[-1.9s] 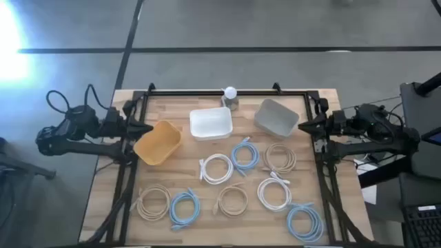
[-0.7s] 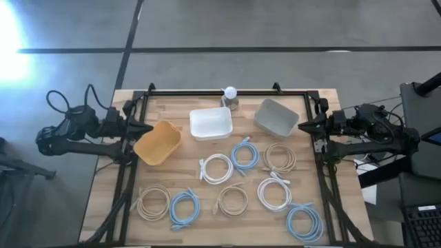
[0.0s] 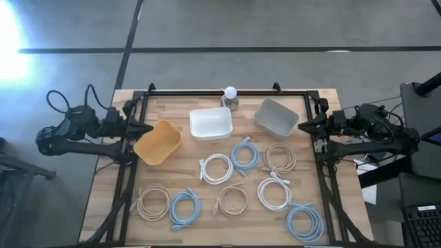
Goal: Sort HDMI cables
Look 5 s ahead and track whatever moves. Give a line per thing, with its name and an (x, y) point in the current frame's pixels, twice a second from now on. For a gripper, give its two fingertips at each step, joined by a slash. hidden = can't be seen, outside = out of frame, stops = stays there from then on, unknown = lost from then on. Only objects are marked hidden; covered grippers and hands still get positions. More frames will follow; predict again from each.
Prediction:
robot's left gripper: (161, 130)/(161, 130) (161, 130)/(161, 130) (161, 130)/(161, 130) (161, 130)/(161, 130) (161, 119)/(161, 119) (163, 110)/(163, 110) (164, 110)/(164, 110) (173, 116)/(173, 116) (180, 119)/(182, 125) (185, 125)/(185, 131) (198, 158)/(197, 163)
robot's right gripper: (298, 128)/(297, 127) (298, 128)/(297, 127) (298, 128)/(297, 127) (298, 128)/(297, 127) (298, 126)/(298, 126) (297, 119)/(297, 118) (281, 125)/(281, 124) (274, 127)/(274, 126) (261, 137)/(261, 137) (253, 142)/(253, 141) (246, 145)/(245, 144)

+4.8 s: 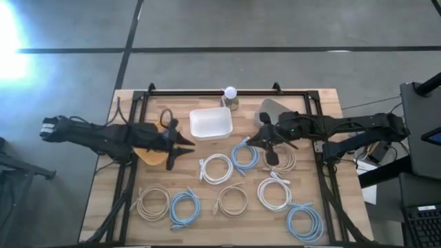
blue coiled cable: (185, 209) (185, 209) (185, 209) (184, 209) (184, 209) (183, 206) (178, 179) (173, 152) (167, 138) (155, 140) (155, 141)
robot's left gripper: (194, 145)/(194, 151) (195, 171)/(195, 177) (190, 183)/(191, 188) (182, 192)/(183, 197) (183, 194)/(183, 198) (186, 195)/(186, 195) (174, 161)/(174, 162) (169, 136)/(169, 136) (161, 120)/(162, 120) (149, 126)/(150, 127) (148, 126)/(151, 131)

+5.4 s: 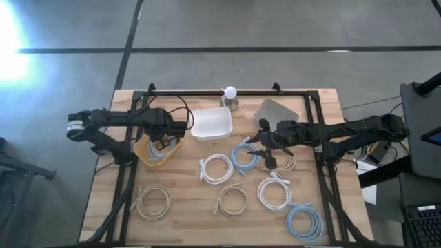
white coiled cable: (216, 169) (216, 169) (216, 169) (216, 169) (216, 168) (216, 162) (214, 138) (211, 123) stops
robot's left gripper: (150, 126)/(153, 132) (166, 123)/(170, 128) (170, 123)/(174, 128) (172, 126)/(175, 132) (172, 128)/(176, 133) (173, 128)/(176, 134) (175, 128)/(179, 133) stops
robot's right gripper: (247, 153)/(246, 144) (231, 157)/(231, 150) (217, 161)/(217, 154) (216, 160)/(217, 154) (216, 158)/(216, 157) (217, 150)/(217, 150) (220, 122)/(221, 121) (219, 108)/(219, 108) (219, 110)/(219, 109) stops

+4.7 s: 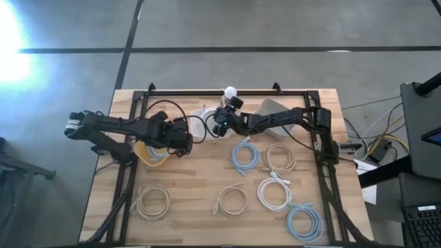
beige coiled cable: (152, 202) (152, 202) (152, 202) (152, 202) (153, 202) (159, 202) (175, 199) (187, 177) (200, 154) (210, 135) (212, 132)
robot's left gripper: (176, 129)/(180, 134) (177, 137)/(180, 143) (174, 172)/(174, 179) (165, 191)/(165, 198) (163, 187)/(163, 194) (166, 190)/(166, 191) (176, 188)/(176, 188) (188, 165)/(188, 165) (195, 141)/(195, 141) (203, 127)/(203, 127) (203, 125)/(204, 125)
robot's right gripper: (219, 112)/(221, 109) (218, 113)/(221, 107) (215, 114)/(220, 107) (214, 114)/(219, 106) (216, 117)/(221, 109) (217, 121)/(221, 113) (217, 131)/(220, 122) (229, 135)/(231, 126) (237, 139)/(240, 131) (230, 143)/(232, 135) (221, 144)/(224, 136)

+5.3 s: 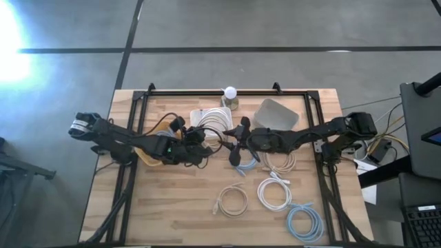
beige coiled cable: (213, 132) (214, 130) (217, 128) (223, 125) (239, 120) (254, 114) (268, 107) (274, 107) (275, 111) (276, 115) (277, 116)
robot's right gripper: (219, 140)/(221, 133) (223, 137)/(223, 137) (226, 137)/(226, 137) (232, 134)/(232, 134) (249, 125)/(249, 125) (267, 114)/(267, 114) (277, 108)/(277, 108) (278, 113)/(278, 113) (282, 114)/(283, 113) (281, 115)/(285, 111) (281, 108)/(287, 103)

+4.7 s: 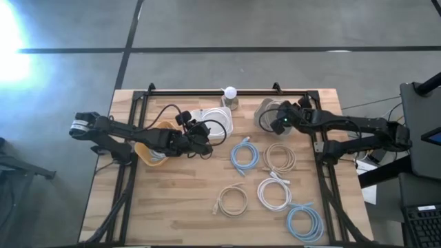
beige coiled cable: (279, 158) (279, 158) (279, 158) (279, 158) (279, 158) (276, 158) (269, 162) (269, 137) (269, 117) (275, 116) (280, 115)
robot's right gripper: (280, 113)/(286, 109) (275, 113)/(282, 107) (282, 135)/(287, 129) (291, 151)/(298, 146) (288, 153)/(294, 149) (288, 152)/(290, 151) (278, 153)/(278, 153) (272, 131)/(272, 131) (284, 107)/(284, 107) (295, 103)/(295, 103) (295, 109)/(296, 108)

